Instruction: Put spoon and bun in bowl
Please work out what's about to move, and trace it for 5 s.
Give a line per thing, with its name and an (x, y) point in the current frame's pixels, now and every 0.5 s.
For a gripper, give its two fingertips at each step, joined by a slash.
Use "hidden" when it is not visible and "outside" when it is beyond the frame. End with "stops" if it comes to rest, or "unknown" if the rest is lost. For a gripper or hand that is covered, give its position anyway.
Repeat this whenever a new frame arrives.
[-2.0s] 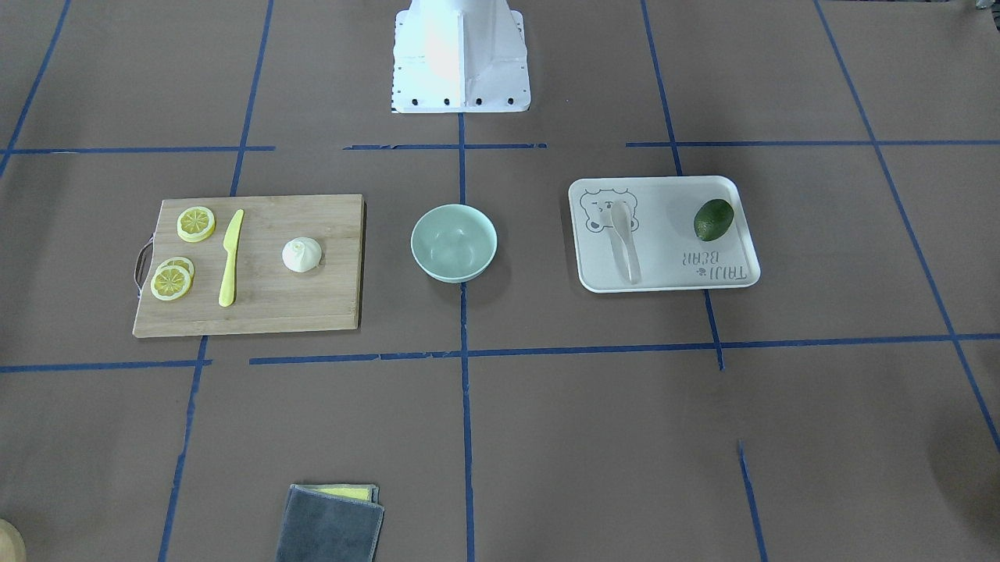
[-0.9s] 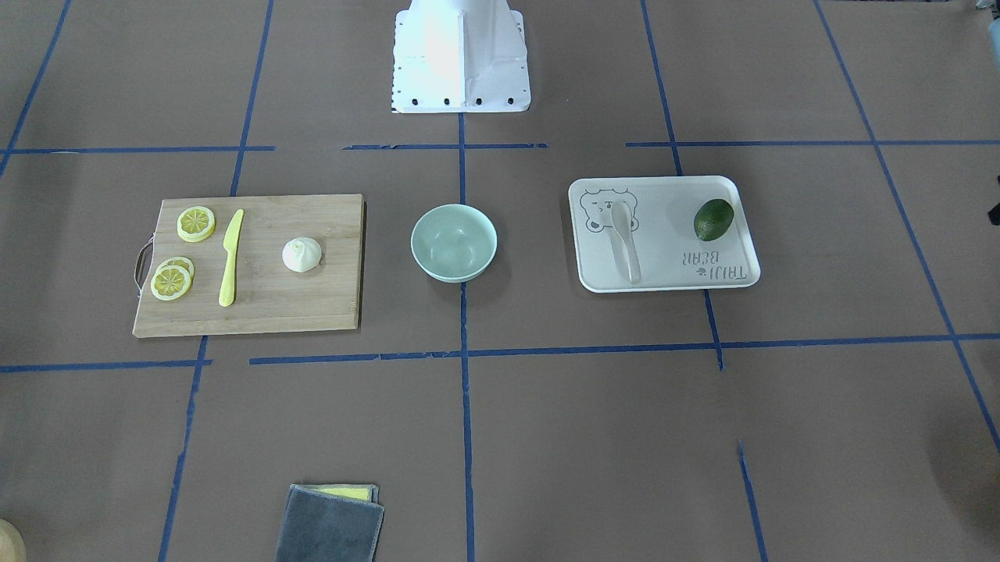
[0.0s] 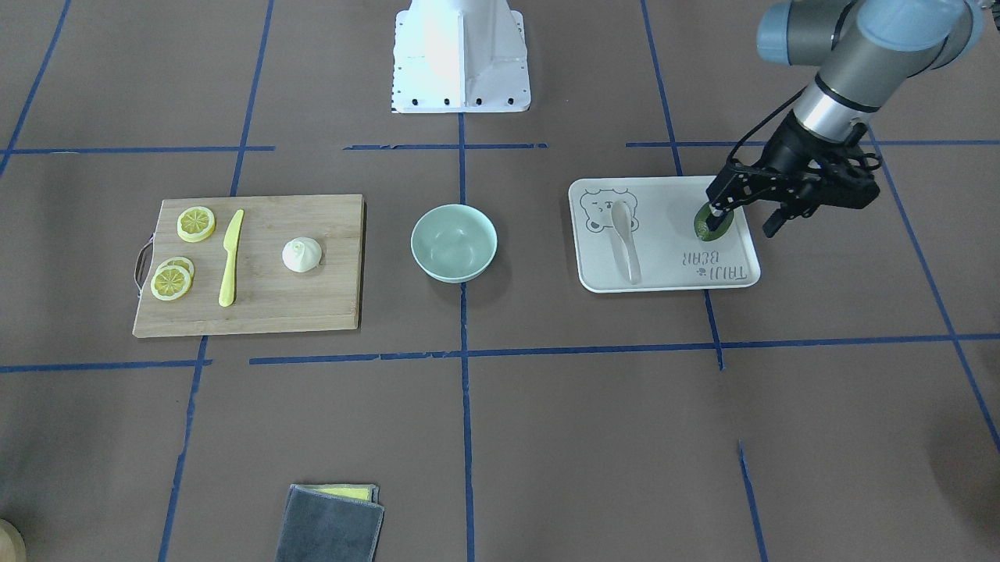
white spoon: (623, 239) (623, 239) (623, 239) (623, 239) (623, 239) (604, 235) (574, 229) (526, 239) (489, 250) (475, 253) (471, 256)
robot's left gripper: (765, 234)/(713, 228) (680, 247)/(634, 247) (656, 258)/(617, 260) (645, 255)/(612, 257) (631, 253)/(616, 254) (626, 243)/(617, 243) (591, 234)/(581, 234) (525, 244)/(516, 244) (489, 266)/(480, 267) (475, 266)/(466, 267) (475, 271)/(466, 272)
robot's right gripper: outside (19, 214)/outside (107, 220)/(41, 226) (145, 220)/(80, 225) (153, 219)/(89, 224) (173, 219)/(108, 225) (244, 228)/(179, 232) (301, 254)/(240, 256) (333, 260)/(276, 261) (332, 260)/(277, 259) (322, 260)/(279, 259)

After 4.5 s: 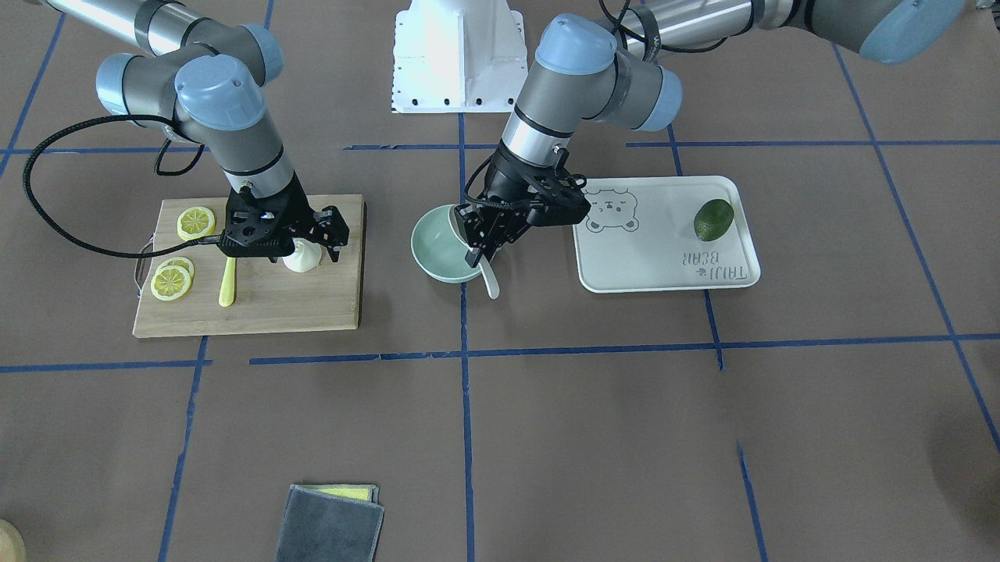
white round bun: (302, 254) (302, 254) (302, 254) (306, 250) (355, 246) (414, 242) (447, 239) (447, 241) (443, 246) (439, 251) (437, 253)
robot's left gripper: (475, 266)/(466, 267) (475, 270)/(466, 271) (472, 274)/(463, 275) (479, 266)/(451, 269) (529, 254)/(476, 255) (652, 274)/(590, 272) (780, 301)/(709, 297) (873, 314)/(793, 306) (942, 320)/(855, 309) (976, 323)/(889, 313) outside/(977, 298)
robot's right gripper: (333, 260)/(278, 260) (323, 260)/(278, 259) (313, 258)/(297, 258) (316, 253)/(304, 254) (345, 253)/(336, 254) (421, 252)/(412, 253) (461, 236)/(451, 237) (481, 228)/(432, 235) (484, 226)/(428, 233) (480, 227)/(423, 235) (373, 240)/(308, 247)

